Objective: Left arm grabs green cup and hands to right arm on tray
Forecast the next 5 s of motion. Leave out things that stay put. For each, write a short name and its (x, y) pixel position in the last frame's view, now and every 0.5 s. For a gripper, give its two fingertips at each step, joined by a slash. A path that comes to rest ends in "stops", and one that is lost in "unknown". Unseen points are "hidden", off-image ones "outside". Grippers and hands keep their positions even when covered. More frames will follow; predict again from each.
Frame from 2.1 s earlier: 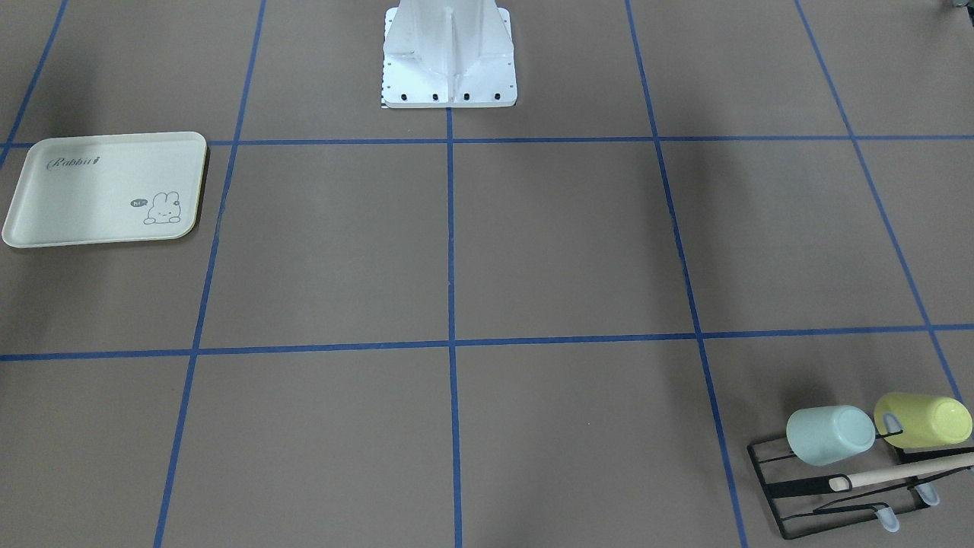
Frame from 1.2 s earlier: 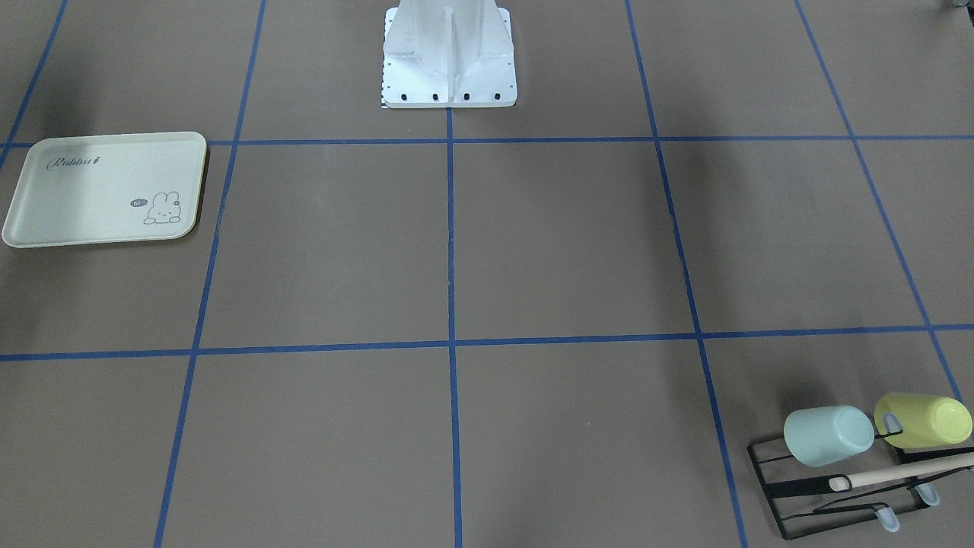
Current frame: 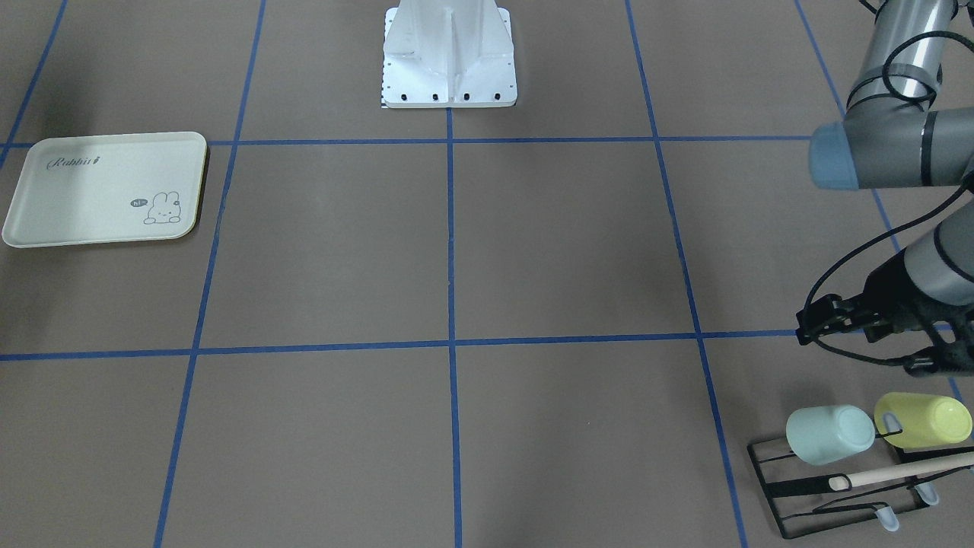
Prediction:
pale green cup: (829, 435) (829, 435) (829, 435) (829, 435) (829, 435) (829, 436) (827, 437) (828, 436) (843, 412) (859, 388) (791, 332)
robot's left gripper: (863, 337)/(801, 338) (845, 373)/(782, 376) (849, 394)/(787, 399) (860, 408)/(799, 416) (861, 418)/(801, 429) (862, 422)/(802, 433) (862, 425)/(806, 436) (863, 430)/(818, 439) (910, 439)/(863, 449) (919, 395)/(870, 405) (842, 302)/(798, 309)

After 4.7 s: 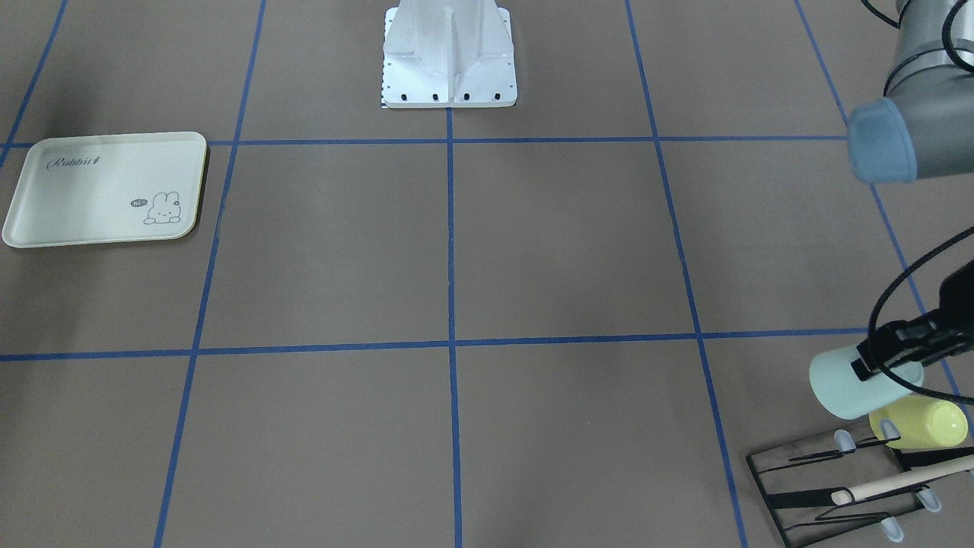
pale green cup: (864, 379) (749, 305) (634, 230) (519, 156) (456, 83) (410, 30) (398, 18) (385, 6) (373, 3) (360, 1) (352, 0)
robot's left gripper: (906, 364)/(857, 374) (786, 262)/(743, 268) (631, 185)/(593, 185) (556, 143)/(522, 139) (500, 86)/(469, 76) (441, 27)/(419, 1) (438, 15)/outside (422, 9)/outside (407, 3)/outside outside outside
robot's right gripper: outside outside (131, 211)/(76, 231) (216, 168)/(180, 195) (284, 110)/(260, 144) (324, 67)/(312, 108) (324, 27)/(328, 72) (330, 5)/(342, 52) outside/(354, 42) outside/(357, 32) (355, 8)/(357, 15)

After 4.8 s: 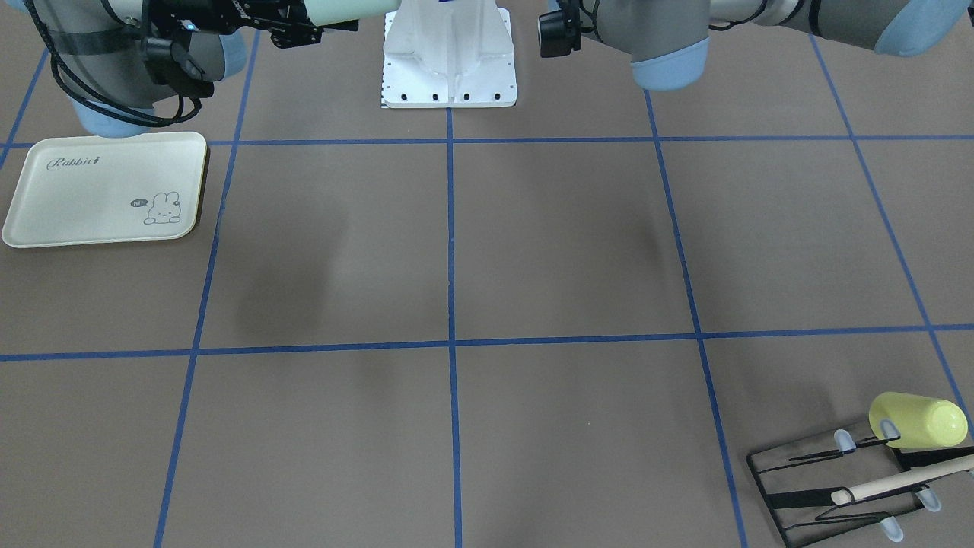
pale green cup: (352, 0) (353, 0) (301, 40) (242, 85) (155, 125) (66, 164) (49, 183) (65, 187) (81, 182) (82, 177) (82, 169)
robot's left gripper: outside outside (409, 17)/outside (433, 88)/(402, 67) (441, 109)/(406, 91) (444, 110)/(409, 95) (447, 110)/(414, 95) (452, 109)/(419, 94) stops
robot's right gripper: (353, 2)/(359, 22) (355, 9)/(356, 12) (337, 27)/(337, 29) (240, 102)/(240, 104) (102, 151)/(102, 152) (42, 173)/(41, 173) (28, 194)/(26, 194) (55, 193)/(54, 194) (70, 189)/(69, 189) (60, 188)/(59, 188) (61, 177)/(59, 177)

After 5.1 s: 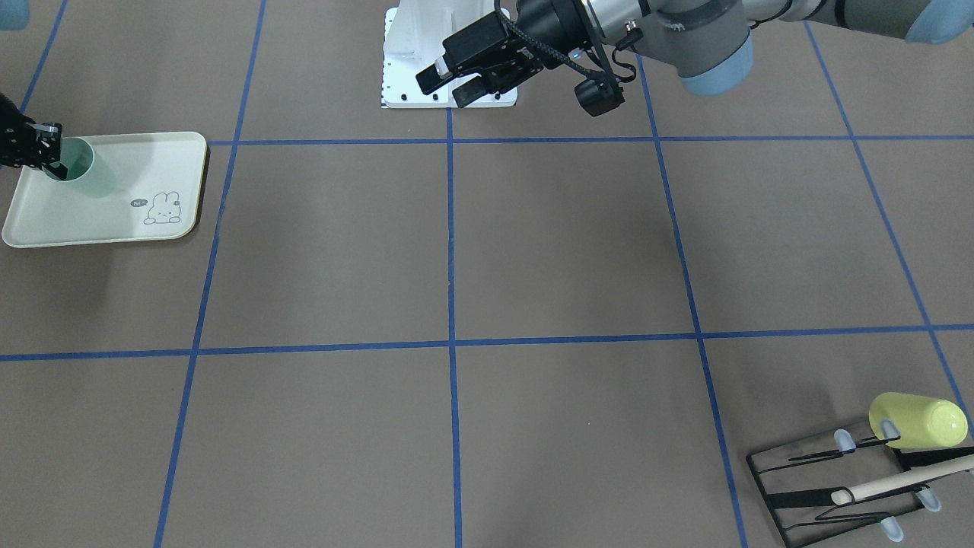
robot's left gripper: (455, 105)/(423, 91) (455, 104)/(423, 89) (455, 104)/(423, 89) (456, 106)/(424, 92) (490, 124)/(455, 114) (676, 195)/(640, 185) (888, 250)/(839, 243) outside outside outside outside
robot's right gripper: (63, 176)/(61, 176) (66, 181)/(64, 182) (66, 183)/(64, 184) (75, 181)/(55, 184) (53, 163)/outside outside outside outside outside outside outside

